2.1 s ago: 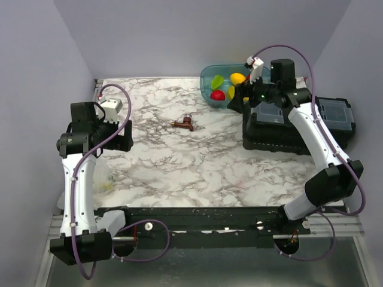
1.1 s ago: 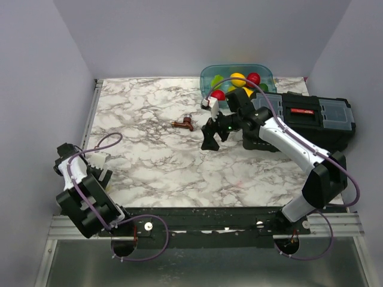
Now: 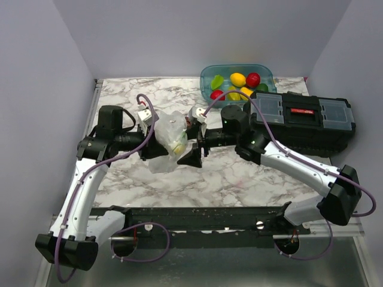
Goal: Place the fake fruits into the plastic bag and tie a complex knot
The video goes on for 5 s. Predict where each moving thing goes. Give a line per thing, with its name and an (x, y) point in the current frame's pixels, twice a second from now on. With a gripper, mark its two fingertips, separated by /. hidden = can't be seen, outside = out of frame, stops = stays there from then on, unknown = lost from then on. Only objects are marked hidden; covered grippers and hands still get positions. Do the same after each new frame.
clear plastic bag with lemon print: (168, 141) (173, 144) (171, 141) (172, 138) (171, 132) (173, 141) (172, 151) (165, 147) (164, 150) (163, 150) (172, 145)
robot's left gripper: (169, 151)/(169, 151) (171, 154)/(171, 154) (146, 150)/(147, 150) (143, 139)/(156, 160) (168, 130)/(177, 154) (153, 145)/(153, 145) (157, 155)/(157, 155) (159, 151)/(160, 152) (161, 150)/(161, 150) (153, 147)/(153, 147) (135, 151)/(137, 151)
robot's right gripper: (177, 161)/(179, 139) (180, 150)/(180, 149) (202, 145)/(202, 145) (200, 148)/(200, 148) (192, 150)/(193, 149) (205, 152)/(206, 152) (204, 140)/(212, 126) (209, 161)/(219, 150) (182, 168)/(187, 157) (183, 159)/(183, 159) (202, 143)/(202, 142)

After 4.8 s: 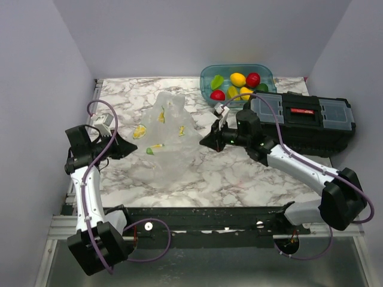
clear plastic bag with lemon print: (167, 139) (179, 153) (185, 165) (192, 168) (193, 170) (192, 171) (185, 172) (188, 171) (187, 171) (185, 168) (184, 165)
robot's left gripper: (136, 145)/(136, 145) (119, 136)/(137, 147) (154, 120)/(163, 140) (156, 140)/(157, 142) (154, 136)/(161, 156) (161, 148)/(161, 149) (145, 152)/(145, 153) (152, 150)/(152, 151) (152, 149)/(152, 150) (151, 147)/(151, 148) (134, 131)/(144, 146)
robot's right gripper: (201, 141)/(201, 141) (206, 146)/(206, 146) (209, 151)/(209, 151) (214, 150)/(214, 150) (214, 155)/(214, 154) (218, 151)/(218, 151) (221, 167)/(225, 145) (210, 161)/(211, 136) (210, 168)/(208, 144) (207, 151)/(207, 150) (209, 137)/(209, 137)

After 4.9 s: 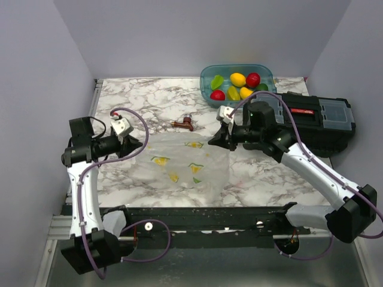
clear plastic bag with lemon print: (184, 164) (184, 168) (184, 172) (183, 175) (186, 175) (175, 157) (176, 155) (171, 149) (174, 140) (179, 136) (186, 142)
robot's left gripper: (141, 142)/(141, 143) (154, 124)/(163, 151) (187, 137)/(188, 154) (187, 134)/(191, 158) (187, 157)/(188, 158) (175, 144)/(175, 144) (153, 133)/(153, 133) (145, 122)/(147, 123) (121, 111)/(138, 126) (151, 145)/(155, 167) (154, 135)/(154, 135)
robot's right gripper: (210, 141)/(210, 140) (199, 144)/(199, 144) (193, 151)/(193, 150) (194, 151)/(194, 151) (196, 160)/(195, 146) (212, 169)/(216, 157) (223, 155)/(223, 155) (213, 151)/(214, 148) (202, 126)/(210, 113) (208, 142)/(215, 130) (211, 144)/(218, 131)

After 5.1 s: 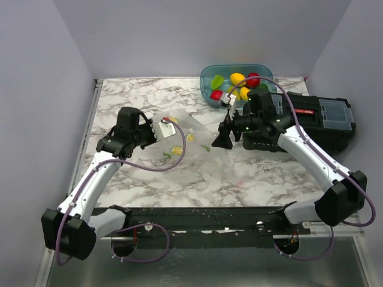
clear plastic bag with lemon print: (189, 143) (209, 167) (187, 137) (163, 129) (162, 136) (163, 138) (166, 140) (166, 136) (165, 133) (172, 120) (182, 131)
robot's left gripper: (156, 134)/(156, 134) (166, 145)/(166, 145) (154, 140)/(154, 140) (151, 136)/(151, 136) (153, 138)/(154, 138) (152, 137)/(153, 136) (138, 127)/(155, 138) (131, 141)/(152, 142) (138, 139)/(154, 141) (137, 156)/(137, 156) (128, 156)/(129, 156)
robot's right gripper: (212, 144)/(218, 130) (217, 144)/(220, 119) (212, 127)/(219, 102) (199, 147)/(202, 124) (185, 147)/(188, 128) (183, 137)/(183, 137) (182, 131)/(182, 131) (181, 123)/(181, 123) (181, 122)/(181, 122) (204, 77)/(204, 77) (214, 121)/(214, 121)

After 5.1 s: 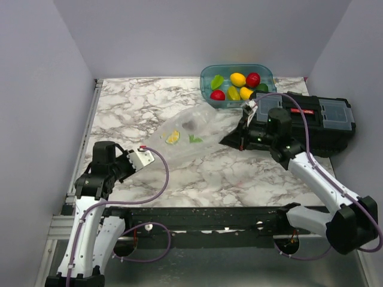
clear plastic bag with lemon print: (186, 136) (187, 160) (188, 163) (188, 162) (184, 160) (184, 163) (183, 151) (188, 151) (180, 157) (171, 140) (172, 135)
robot's left gripper: (130, 162)/(133, 167) (142, 150)/(152, 169) (149, 150)/(155, 157) (134, 133)/(145, 140) (187, 113)/(205, 126) (193, 147)/(210, 162) (184, 145)/(184, 145) (181, 139)/(181, 139) (165, 140)/(165, 141) (152, 128)/(152, 128) (156, 124)/(156, 124)
robot's right gripper: (220, 139)/(220, 139) (226, 158)/(227, 157) (231, 164)/(231, 164) (231, 168)/(231, 168) (224, 165)/(225, 163) (225, 166)/(225, 164) (227, 177)/(230, 160) (219, 150)/(227, 129) (219, 142)/(219, 142) (212, 135)/(219, 119) (193, 129)/(198, 103)

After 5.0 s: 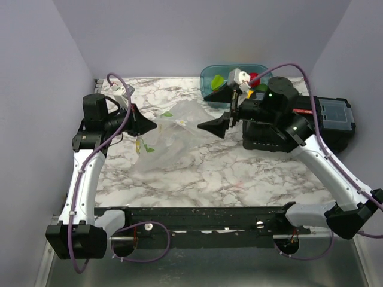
clear plastic bag with lemon print: (172, 135) (162, 142) (161, 138) (154, 137) (150, 135) (149, 134) (149, 135) (148, 137) (144, 147) (145, 154) (145, 151)
teal plastic tub: (238, 86) (238, 86) (238, 86) (238, 86) (238, 86) (238, 86) (236, 87) (224, 92) (202, 103) (196, 104) (197, 104)
green starfruit: (217, 82) (217, 82) (217, 82) hidden hidden hidden hidden (208, 85) hidden (175, 108) (175, 107)
red apple: hidden (218, 96) (218, 96) (218, 96) hidden hidden hidden (209, 106) (190, 121) (184, 123) (185, 123)
yellow lemon: hidden (238, 79) (238, 79) (238, 79) (238, 79) (238, 79) (236, 80) (222, 86) (196, 101) (196, 104) (197, 104)
dark red apple: (253, 80) (253, 80) (253, 80) hidden (253, 80) (253, 80) (251, 80) (236, 82) (212, 88) hidden hidden
yellow starfruit: hidden (233, 93) (233, 93) hidden hidden hidden hidden hidden (200, 116) (194, 117) (193, 116)
yellow mango: (247, 94) (247, 94) (247, 94) hidden (247, 94) (247, 94) (246, 94) (242, 97) hidden (212, 111) (212, 111)
dark green avocado: (262, 89) (262, 89) (262, 89) hidden (262, 89) (262, 89) (260, 89) (247, 92) (226, 97) hidden hidden
robot's left gripper: (156, 124)/(156, 124) (153, 118)/(154, 118) (148, 118)/(148, 117) (137, 119)/(138, 119) (132, 117)/(132, 116) (131, 117)/(131, 116) (131, 117)/(131, 117) (131, 118)/(131, 118) (130, 135)/(130, 135) (133, 137)/(133, 137) (136, 133)/(136, 133)
robot's right gripper: (197, 125)/(203, 100) (175, 194)/(171, 183) (182, 189)/(179, 173) (191, 98)/(199, 84) (199, 98)/(204, 93) (205, 88)/(205, 88) (207, 96)/(207, 96) (196, 108)/(196, 108) (173, 121)/(178, 115) (185, 123)/(192, 106) (183, 167)/(189, 146)

